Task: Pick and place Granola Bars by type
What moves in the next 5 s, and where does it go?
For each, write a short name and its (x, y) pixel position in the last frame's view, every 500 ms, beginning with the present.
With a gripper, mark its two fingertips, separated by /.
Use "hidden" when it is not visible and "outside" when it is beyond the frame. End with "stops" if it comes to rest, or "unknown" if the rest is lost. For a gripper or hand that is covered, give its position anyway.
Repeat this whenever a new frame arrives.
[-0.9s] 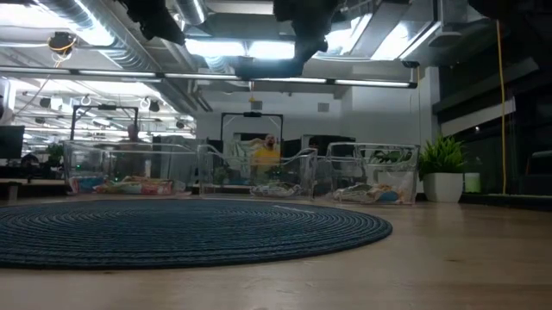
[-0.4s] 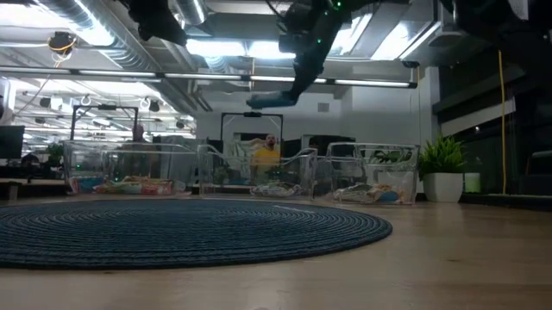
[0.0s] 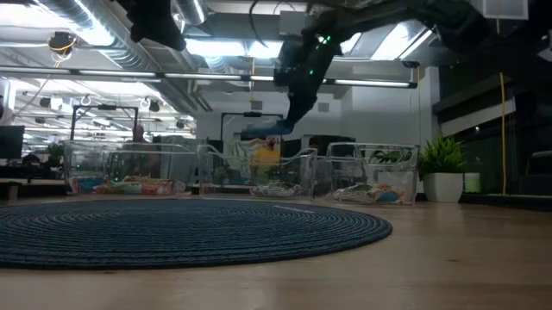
blue granola bar: (267, 129) (265, 156) (267, 164) (269, 186) stops
robot's left gripper: (182, 49)/(184, 46) (181, 51)/(184, 48) (187, 61)/(189, 58) (188, 61)/(190, 58) (176, 15)/(176, 9) outside (149, 67)/(149, 67) (155, 77)/(155, 77) (151, 67)/(151, 67) (147, 83)/(147, 82) (147, 82)/(146, 82)
robot's right gripper: (287, 124)/(287, 124) (284, 151)/(284, 151) (288, 160)/(288, 160) (285, 157)/(288, 158) (276, 77)/(277, 79) outside (343, 6)/(343, 6) (371, 33)/(371, 33) (372, 25)/(372, 25) (372, 26)/(372, 27) (415, 38)/(415, 38)

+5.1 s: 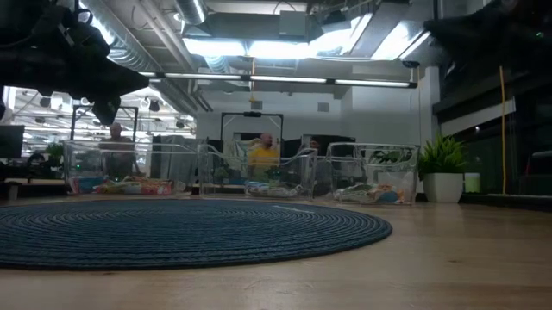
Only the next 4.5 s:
robot's right gripper: (422, 27)/(422, 28) (452, 48)/(452, 48) (450, 66)/(449, 66) stops

